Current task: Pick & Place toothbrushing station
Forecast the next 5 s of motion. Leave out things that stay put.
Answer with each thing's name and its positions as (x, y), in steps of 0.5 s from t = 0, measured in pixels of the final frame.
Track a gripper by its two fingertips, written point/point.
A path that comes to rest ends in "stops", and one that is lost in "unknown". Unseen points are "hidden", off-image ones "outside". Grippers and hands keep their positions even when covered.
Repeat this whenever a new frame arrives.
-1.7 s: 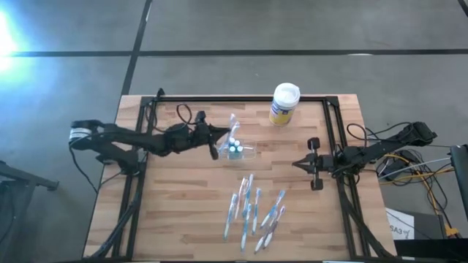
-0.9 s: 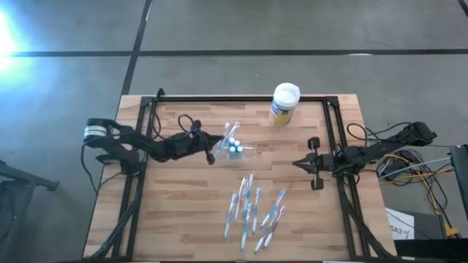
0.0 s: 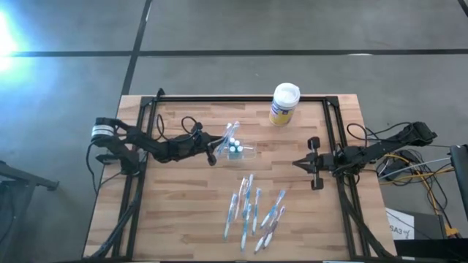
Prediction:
robot's left gripper: (223, 137)/(224, 139) (221, 132)/(224, 139) (208, 147)/(207, 154) (191, 138)/(191, 138) (189, 142)/(189, 143) (188, 145)/(188, 146) (188, 147)/(188, 147) (188, 148)/(188, 148) (187, 147)/(187, 148) (188, 150)/(188, 151) (188, 156)/(188, 156)
robot's right gripper: (292, 163)/(292, 163) (292, 163)/(292, 163) (292, 163)/(292, 163) (292, 163)/(292, 163) (292, 163)/(292, 163) (292, 164)/(292, 164) (293, 163)/(293, 163) (283, 157)/(283, 157) (268, 176)/(268, 176) (254, 188)/(254, 188) (241, 197)/(244, 191)

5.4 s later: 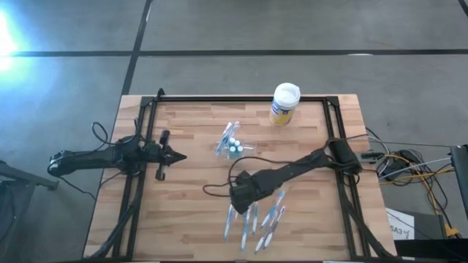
wrapped blue toothbrush: (248, 196) (248, 194) (250, 190) (252, 184) (263, 173) (274, 162) (286, 152) (299, 149) (307, 146) (308, 145) (312, 141)
wrapped blue toothbrush: (246, 227) (246, 227) (248, 225) (257, 213) stops
wrapped blue toothbrush: (256, 211) (256, 211) (260, 212) (267, 213) stops
robot's right gripper: (246, 197)/(251, 192) (246, 190)/(251, 186) (248, 187)/(252, 184) (248, 185)/(248, 184) (248, 170)/(248, 169) (258, 163)/(258, 162) (288, 156)/(288, 155) (300, 151)/(300, 150) (304, 148)/(304, 147) stops

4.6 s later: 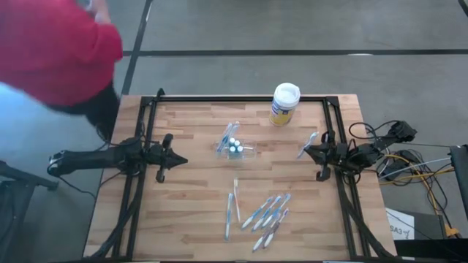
wrapped blue toothbrush: (308, 145) (313, 140) (301, 138) (275, 136) (257, 136) (249, 136) (249, 138) stops
robot's right gripper: (304, 148)/(304, 147) (307, 144)/(308, 143) (300, 139)/(300, 139) (272, 138)/(272, 137) (255, 135)/(255, 135) (247, 136)/(247, 136) (249, 136)/(249, 135) (249, 136)/(250, 136) (249, 139)/(249, 138) stops

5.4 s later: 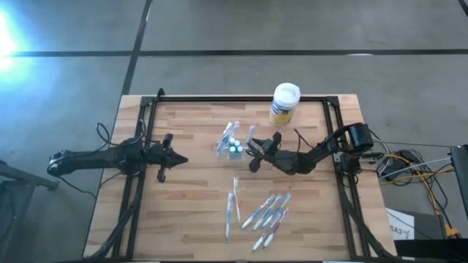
robot's left gripper: (188, 161)/(188, 162) (188, 161)/(188, 162) (188, 162)/(188, 162) (188, 162)/(188, 162) (188, 161)/(188, 162) (188, 160)/(188, 161) (189, 158)/(189, 158) (189, 152)/(189, 152) (193, 153)/(193, 153) (217, 183)/(217, 183) (229, 208)/(230, 211)
robot's right gripper: (247, 143)/(251, 139) (247, 139)/(253, 132) (264, 144)/(265, 138) (293, 134)/(293, 134) (301, 140)/(301, 140) (294, 156)/(294, 156) (298, 163)/(298, 163) (302, 165)/(302, 165) stops

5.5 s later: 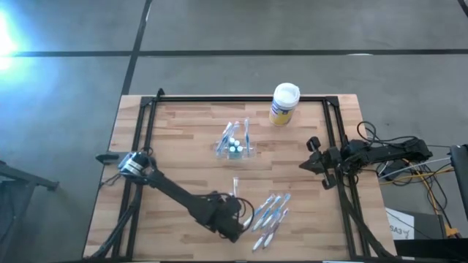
wrapped blue toothbrush: (229, 216) (229, 216) (229, 216) hidden hidden (214, 196) (203, 184) (186, 165) (186, 169) (185, 169) (190, 167)
wrapped pink toothbrush: (237, 199) (237, 199) (237, 199) (241, 201) (245, 203) stops
robot's left gripper: (227, 210)/(235, 221) (224, 203)/(234, 213) (220, 203)/(229, 212) (222, 205)/(226, 210) (226, 209)/(226, 209) (221, 201)/(222, 201) (197, 176)/(197, 176) (184, 163)/(184, 163) (184, 166)/(184, 166) (186, 170)/(186, 170) (192, 170)/(192, 170)

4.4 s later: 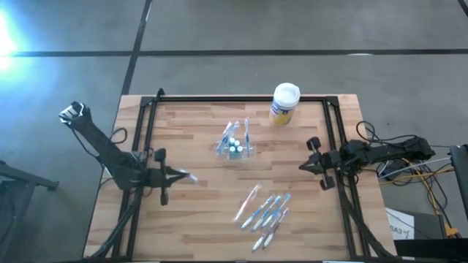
wrapped blue toothbrush: (189, 175) (189, 168) (207, 175) (225, 175) (217, 155) (221, 163) (229, 178) (230, 153) (242, 143) (249, 137) (255, 139)
robot's left gripper: (189, 174)/(189, 174) (187, 169)/(187, 169) (216, 182)/(216, 182) (223, 172)/(223, 172) (215, 147)/(215, 147) (219, 158)/(219, 158) (226, 174)/(226, 174) (230, 152)/(230, 152) (243, 140)/(243, 140) (253, 134)/(253, 134) (259, 133)/(259, 133)

